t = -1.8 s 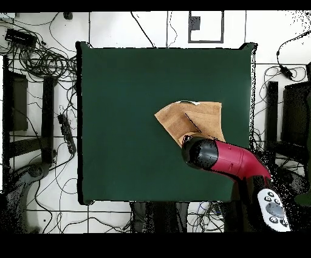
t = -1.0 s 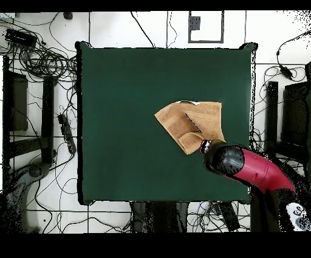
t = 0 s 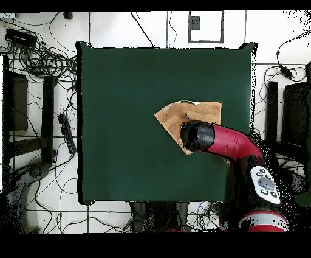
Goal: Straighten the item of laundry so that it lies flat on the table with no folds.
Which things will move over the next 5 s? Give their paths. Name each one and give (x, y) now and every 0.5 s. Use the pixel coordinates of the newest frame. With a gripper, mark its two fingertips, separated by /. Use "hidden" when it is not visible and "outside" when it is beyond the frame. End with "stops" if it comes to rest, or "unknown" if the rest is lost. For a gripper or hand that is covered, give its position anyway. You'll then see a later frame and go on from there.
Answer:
gripper: (190, 128)/(199, 130) (194, 120)/(203, 122) (192, 121)/(201, 122) (194, 123)/(204, 124) (196, 124)/(206, 124) (193, 125)/(203, 126) (188, 130)/(198, 132) (185, 139)/(193, 142) (185, 143)/(193, 147) (185, 143)/(193, 148) (189, 150)/(196, 155)

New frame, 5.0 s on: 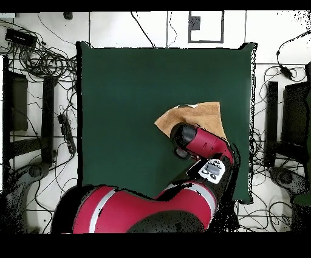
gripper: (190, 153)/(198, 158) (191, 168)/(198, 173) (187, 176)/(195, 182) (186, 172)/(194, 179) (192, 158)/(200, 165) (196, 148)/(205, 155) (202, 134)/(211, 141) (206, 122)/(214, 128) (200, 119)/(208, 124) (194, 125)/(202, 130) (190, 130)/(198, 134)

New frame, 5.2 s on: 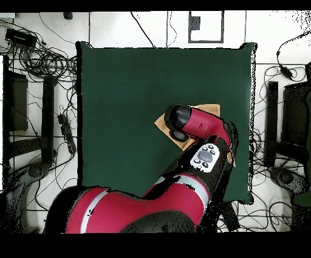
gripper: (190, 131)/(198, 135) (192, 131)/(200, 136) (195, 131)/(204, 136) (197, 136)/(206, 141) (199, 139)/(206, 144) (198, 139)/(205, 145) (196, 146)/(203, 152) (196, 163)/(203, 169) (196, 166)/(203, 172) (190, 159)/(198, 165) (196, 148)/(203, 155)

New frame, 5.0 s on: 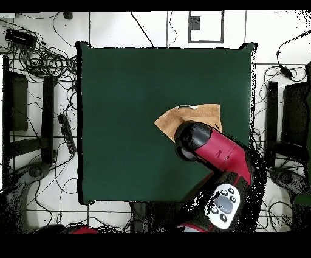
gripper: (196, 148)/(203, 155) (204, 139)/(211, 146) (201, 130)/(208, 137) (196, 132)/(202, 138) (187, 138)/(194, 145) (182, 140)/(189, 147) (186, 145)/(193, 151) (189, 146)/(196, 152) (196, 151)/(202, 157) (205, 161)/(212, 167) (208, 165)/(215, 172)

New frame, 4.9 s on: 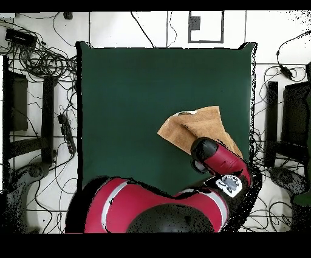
tan towel: (202, 134) (202, 134) (202, 134) (202, 134) (202, 133) (202, 133) (201, 134) (200, 135) (200, 135) (199, 137) (199, 140)
gripper: (207, 163)/(214, 170) (209, 165)/(215, 172) (209, 165)/(215, 172) (209, 160)/(215, 167) (206, 155)/(213, 161) (208, 156)/(208, 156) (207, 155)/(207, 155) (204, 156)/(204, 156) (200, 152)/(200, 152) (198, 156)/(198, 156) (186, 171)/(186, 171)

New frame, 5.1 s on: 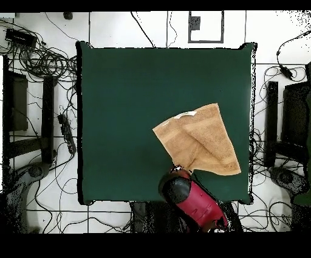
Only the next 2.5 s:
tan towel: (198, 141) (198, 145) (199, 151) (199, 154) stops
gripper: (186, 174)/(186, 174) (191, 183)/(191, 183) (191, 192)/(191, 192) (185, 191)/(188, 197) (175, 197)/(180, 205) (163, 220)/(169, 229)

